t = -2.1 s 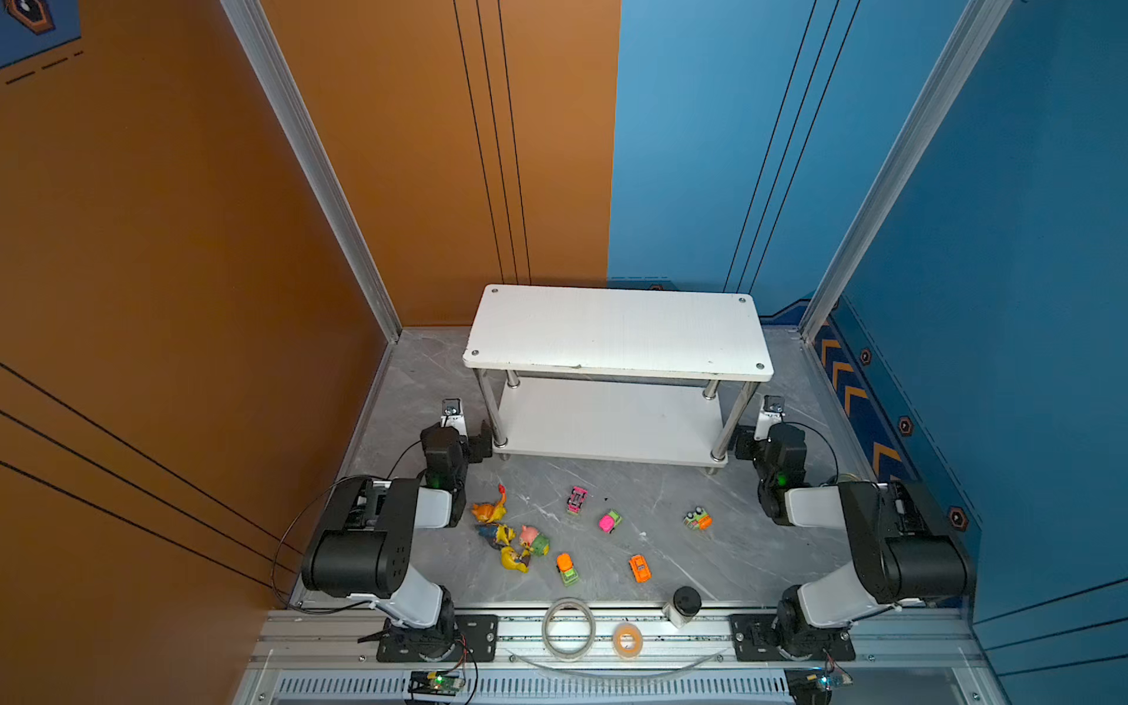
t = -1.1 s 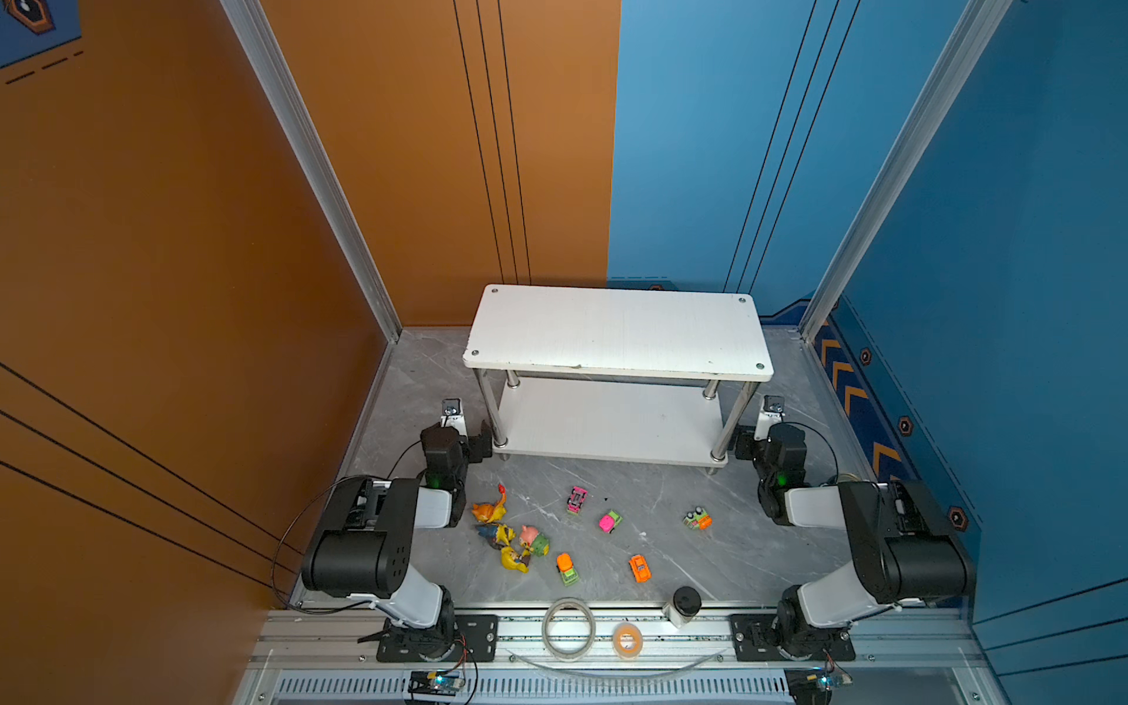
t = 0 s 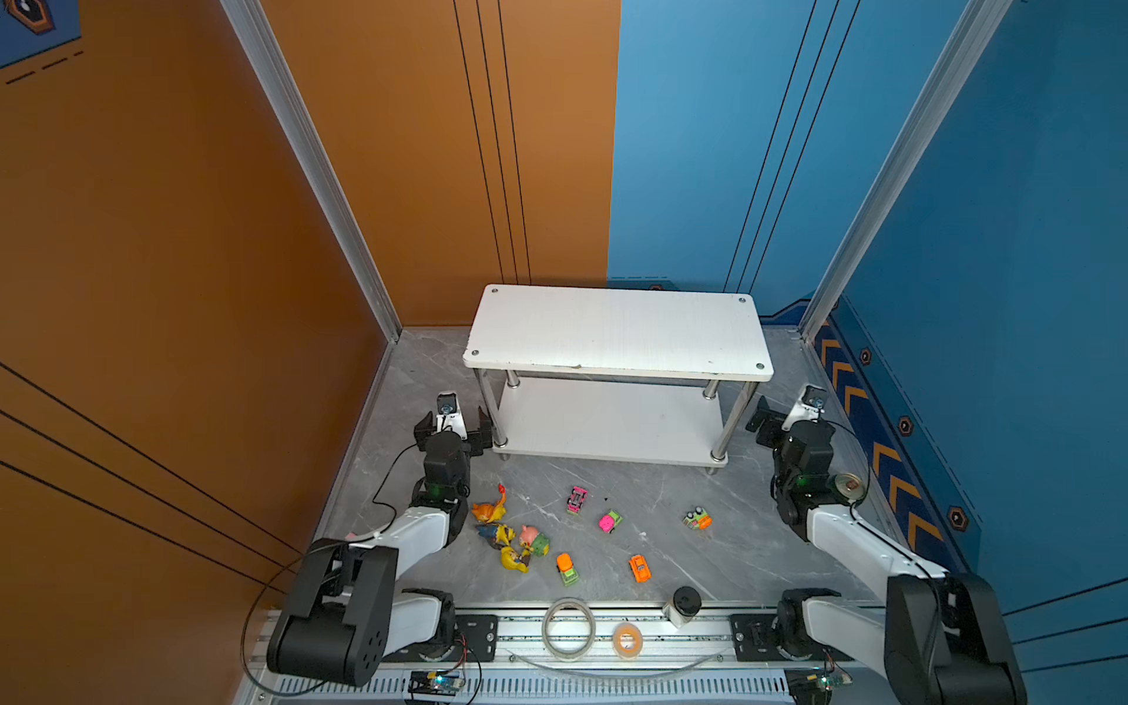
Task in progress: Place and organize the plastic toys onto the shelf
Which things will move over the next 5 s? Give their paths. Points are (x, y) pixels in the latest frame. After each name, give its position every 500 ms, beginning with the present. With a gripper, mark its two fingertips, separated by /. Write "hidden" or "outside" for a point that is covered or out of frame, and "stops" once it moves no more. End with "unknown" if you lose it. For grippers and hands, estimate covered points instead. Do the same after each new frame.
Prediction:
white two-tier shelf: (615, 368) (615, 368) (615, 367) (631, 352) (640, 345) stops
robot's left gripper: (433, 413)/(479, 409) (392, 442)/(438, 416) (461, 457)/(505, 447) (500, 416)/(533, 414) (509, 387)/(541, 384) (502, 391)/(537, 388) (506, 434)/(543, 436) (522, 445)/(552, 450) (541, 463)/(565, 470) (487, 475)/(516, 475) (432, 513)/(461, 500)
robot's right gripper: (763, 399)/(810, 413) (771, 426)/(801, 438) (715, 447)/(738, 449) (713, 411)/(731, 413) (692, 394)/(711, 396) (670, 431)/(701, 428) (679, 499)/(715, 495) (681, 514)/(701, 511) (630, 504)/(645, 497) (582, 510)/(598, 498) (549, 497)/(565, 482)

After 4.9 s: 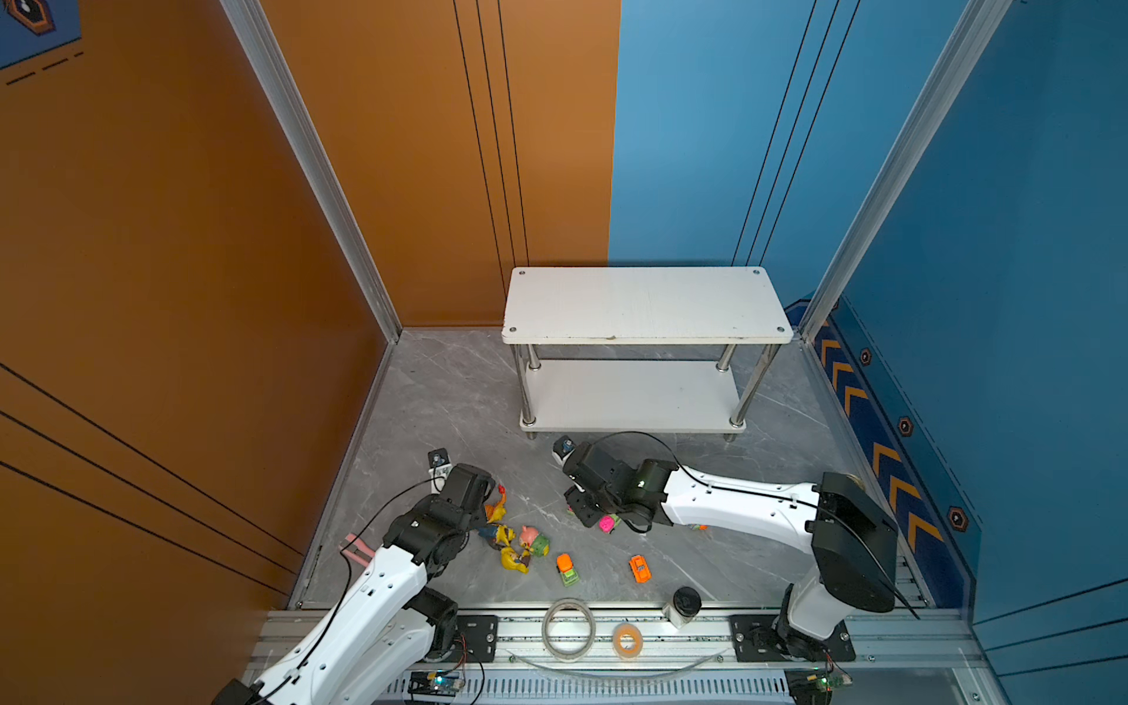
orange dragon figure: (490, 509) (490, 509) (495, 509) (505, 508) (511, 508) hidden hidden hidden hidden (563, 448) (559, 440)
robot's left gripper: (440, 507)/(470, 497) (430, 521)/(454, 502) (445, 524)/(476, 495) (451, 518)/(480, 490) (464, 508)/(486, 490) stops
robot's right gripper: (568, 499)/(583, 485) (502, 505)/(520, 486) (489, 501)/(506, 484) (522, 500)/(537, 488) (541, 494)/(557, 483) (500, 490)/(529, 470) (503, 516)/(522, 501) (499, 512)/(511, 501) (535, 496)/(544, 483) (560, 459)/(566, 446) (557, 451)/(561, 437)

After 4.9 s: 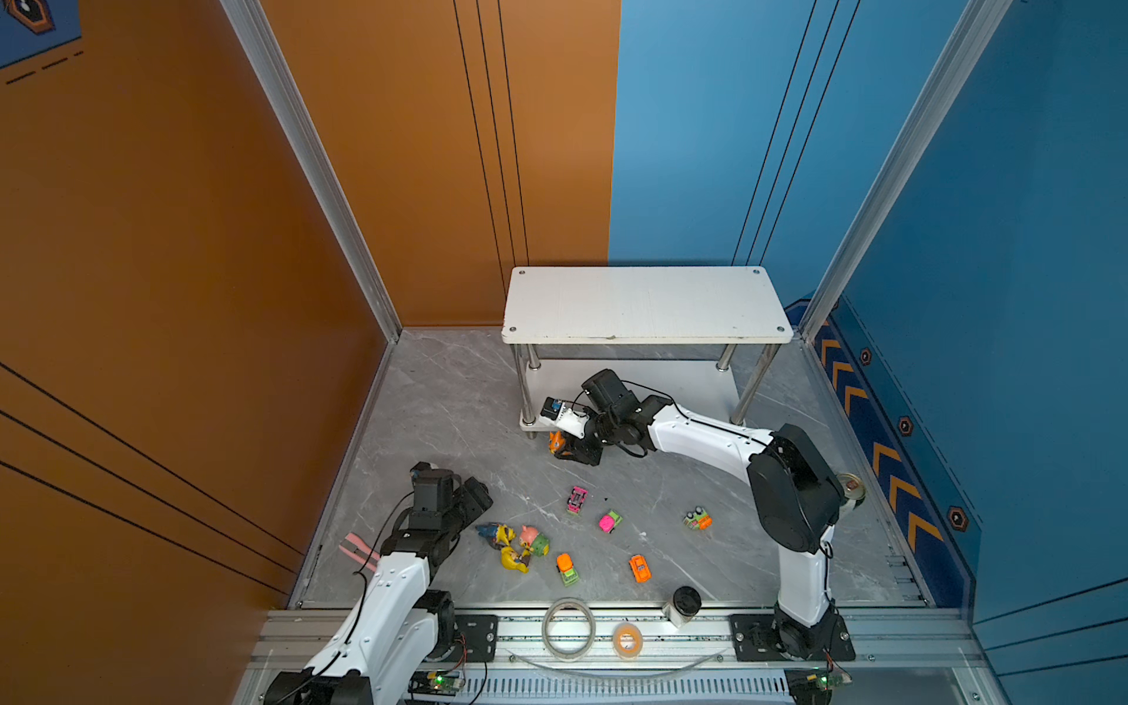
orange dragon figure: (559, 442) (559, 421) (564, 411) (563, 407) stops
robot's right gripper: (557, 454)/(561, 440) (555, 433)/(559, 419) (561, 420)/(566, 407) (559, 416)/(564, 404) (562, 417)/(569, 400) (563, 418)/(573, 400) (565, 421)/(576, 402) (581, 415)/(581, 415) (587, 398)/(587, 398) (589, 399)/(589, 399) (582, 391)/(582, 391)

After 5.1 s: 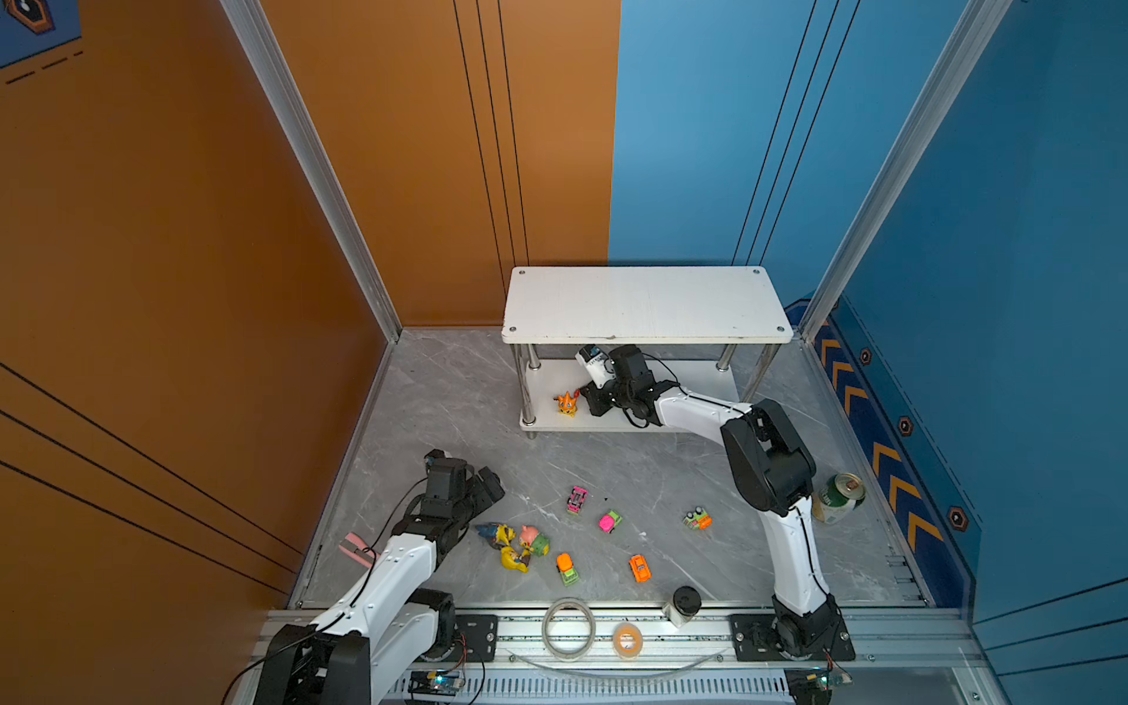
pink and green figure: (534, 539) (534, 539) (534, 539) (534, 539) (534, 539) hidden hidden hidden (596, 458) (600, 435) (602, 415)
robot's left gripper: (464, 501)/(497, 478) (464, 502)/(497, 479) (463, 501)/(496, 478) (455, 504)/(487, 481) (453, 510)/(485, 486) (446, 518)/(480, 491) (445, 520)/(479, 492) (448, 515)/(481, 487) (454, 507)/(485, 482) stops
robot's right gripper: (581, 390)/(582, 390) (572, 389)/(573, 389) (585, 394)/(585, 393) (595, 430)/(596, 429) (531, 540)/(544, 512) (520, 544)/(529, 520) (528, 545)/(536, 526) (534, 528)/(541, 512) (566, 472)/(571, 458) (587, 431)/(593, 419) (594, 403)/(599, 391)

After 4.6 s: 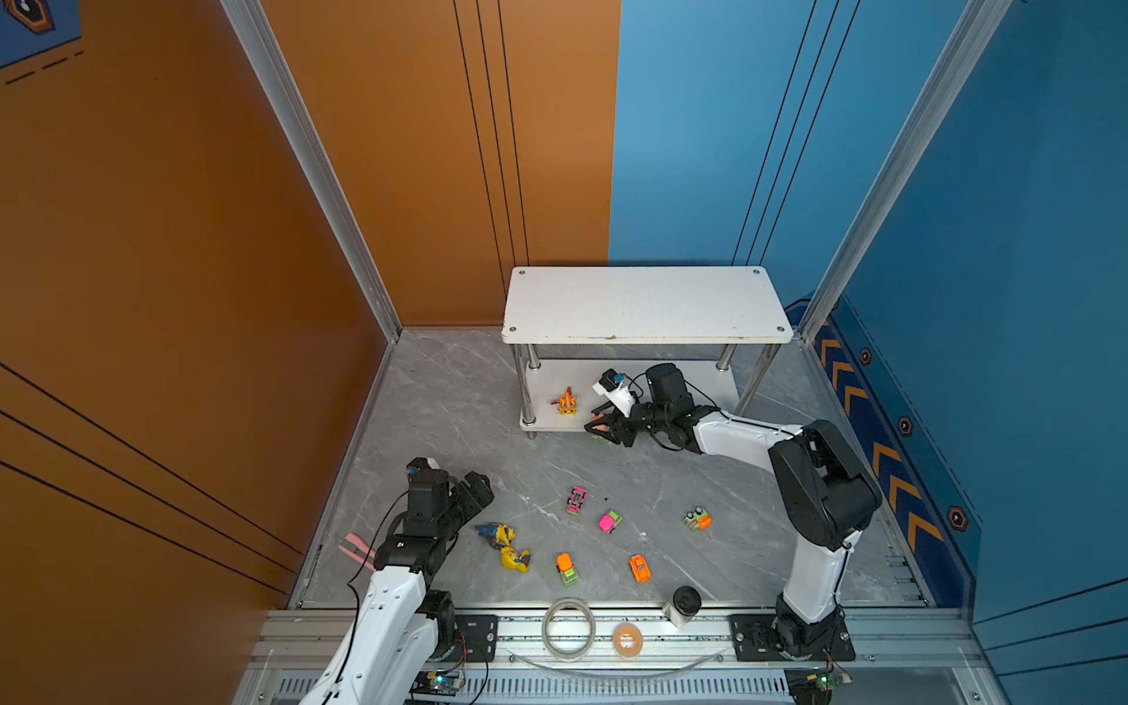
pink and green figure: (601, 427) (602, 411) (603, 398) stops
robot's right gripper: (587, 426)/(593, 414) (593, 402)/(598, 390) (591, 400)/(596, 387) (594, 400)/(599, 387) (598, 398)/(604, 385) (598, 399)/(606, 384) (597, 398)/(606, 383) (599, 392)/(607, 382) (597, 399)/(600, 396) (594, 403)/(598, 400) (605, 405)/(608, 403)

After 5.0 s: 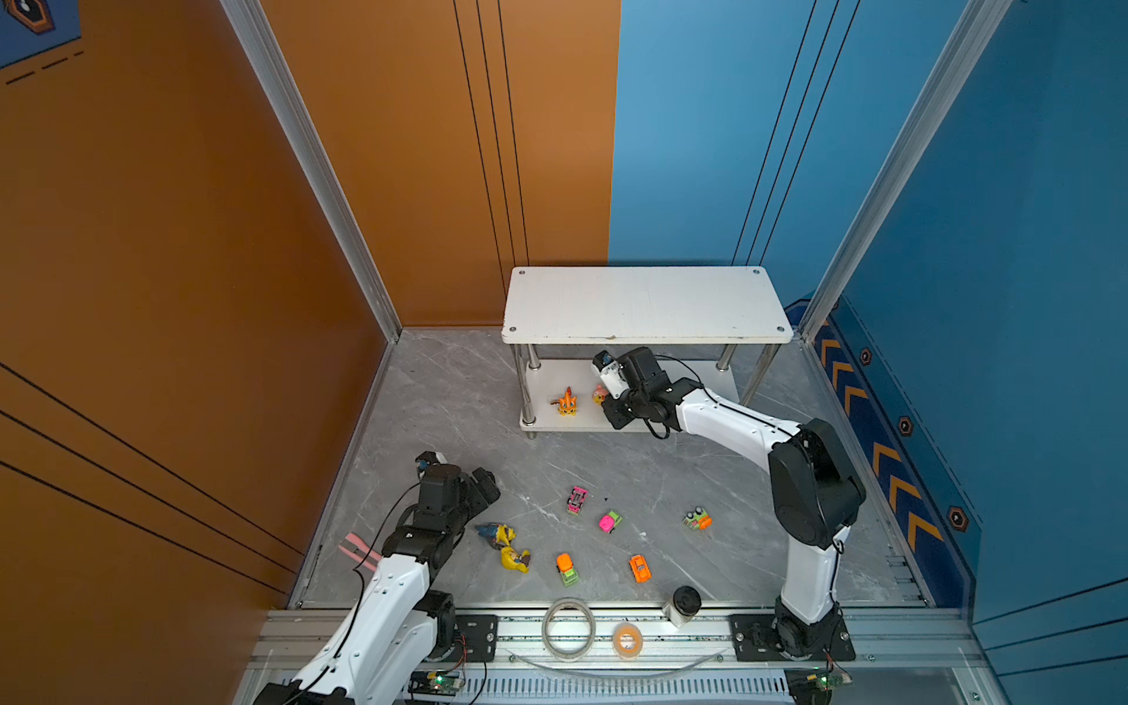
robot's right gripper: (605, 405)/(608, 403) (601, 411)/(615, 398) (600, 405)/(611, 388) (598, 405)/(609, 386) (597, 402)/(606, 388) (607, 407)/(617, 396) (597, 390)/(607, 381) stops

